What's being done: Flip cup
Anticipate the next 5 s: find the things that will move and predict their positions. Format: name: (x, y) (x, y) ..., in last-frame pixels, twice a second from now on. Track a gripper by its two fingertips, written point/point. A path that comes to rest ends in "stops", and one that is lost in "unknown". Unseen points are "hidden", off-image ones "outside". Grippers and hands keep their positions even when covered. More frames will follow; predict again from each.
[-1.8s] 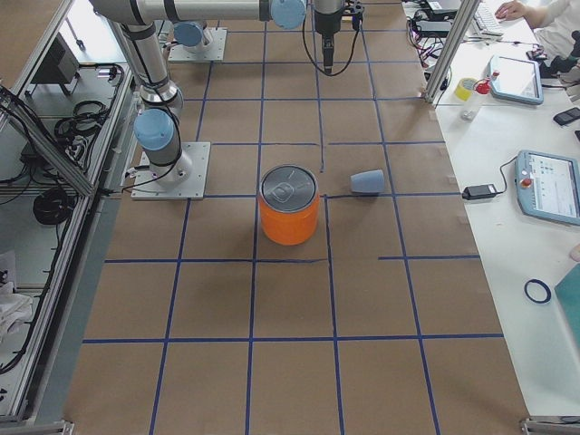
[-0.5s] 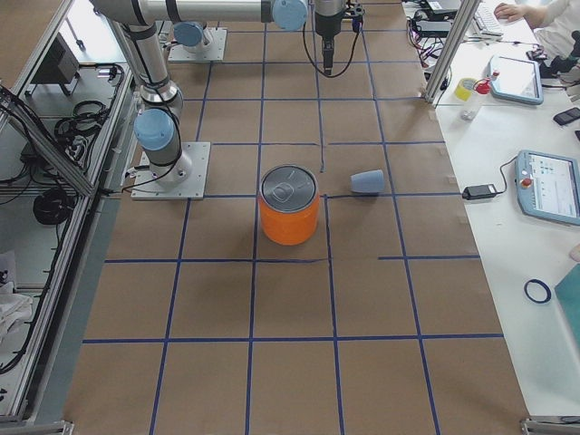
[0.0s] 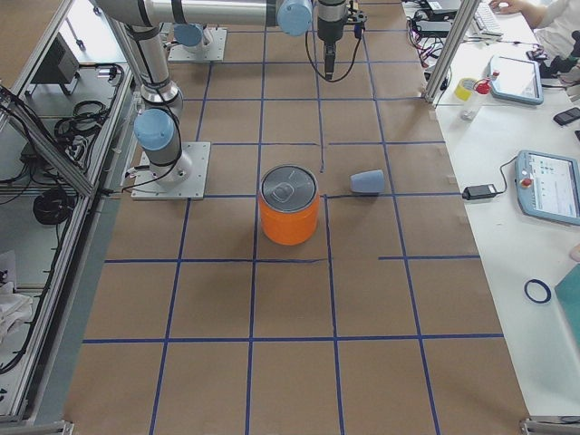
light blue cup: (367, 182) (367, 182) (367, 182) (367, 182) (367, 182) (367, 182) (367, 182) (368, 179) (370, 175) (363, 143) (353, 102)
robot's right gripper: (329, 61)/(328, 79) (329, 64)/(328, 82) (328, 66)/(328, 83) (334, 87)/(331, 106) (356, 123)/(355, 143) (367, 148)/(366, 167) (364, 162)/(364, 181) (364, 172)/(364, 191) (369, 174)/(369, 190) (372, 131)/(378, 145) (352, 91)/(365, 98)

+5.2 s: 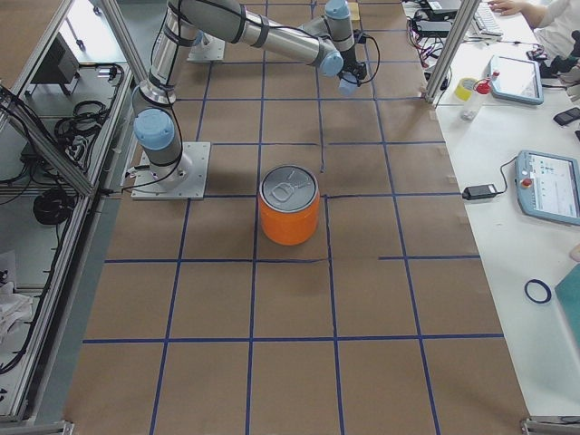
light blue cup: (348, 84) (342, 80) (336, 76) (333, 79) (332, 80) (333, 78) stops
robot's left gripper: outside outside outside outside outside outside outside outside outside outside (324, 24)/(328, 28)
robot's right gripper: (344, 82)/(359, 86) (333, 74)/(349, 72) (328, 76)/(344, 72) (326, 82)/(342, 79) (325, 82)/(341, 79) (324, 82)/(340, 79) (324, 73)/(344, 69) (335, 64)/(356, 63) (359, 72)/(372, 82) (347, 82)/(348, 99) (332, 74)/(326, 90)

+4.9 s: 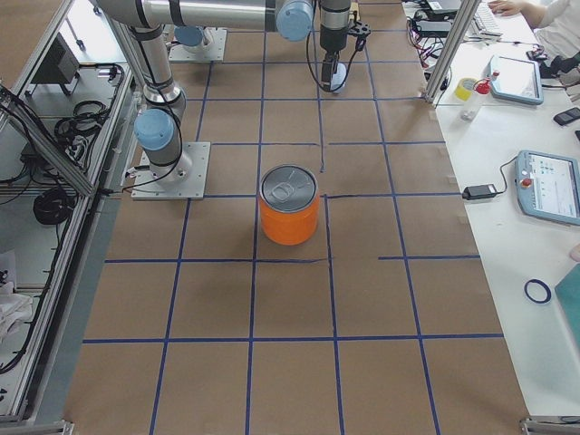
light blue cup: (337, 78) (337, 78) (337, 78) (336, 79) (339, 73) (347, 59) (354, 45) (356, 37) (349, 36) stops
robot's left gripper: (323, 21)/(327, 26) (329, 48)/(333, 49) (332, 62)/(336, 61) (334, 67)/(336, 66) (335, 67)/(337, 66) (340, 62)/(340, 61) (357, 39)/(358, 39) (354, 26)/(354, 26) (345, 26)/(345, 27) (344, 25)/(344, 28) (344, 3)/(343, 15)
robot's right gripper: (333, 74)/(327, 91) (328, 71)/(323, 87) (330, 73)/(325, 88) (330, 62)/(325, 79) stops

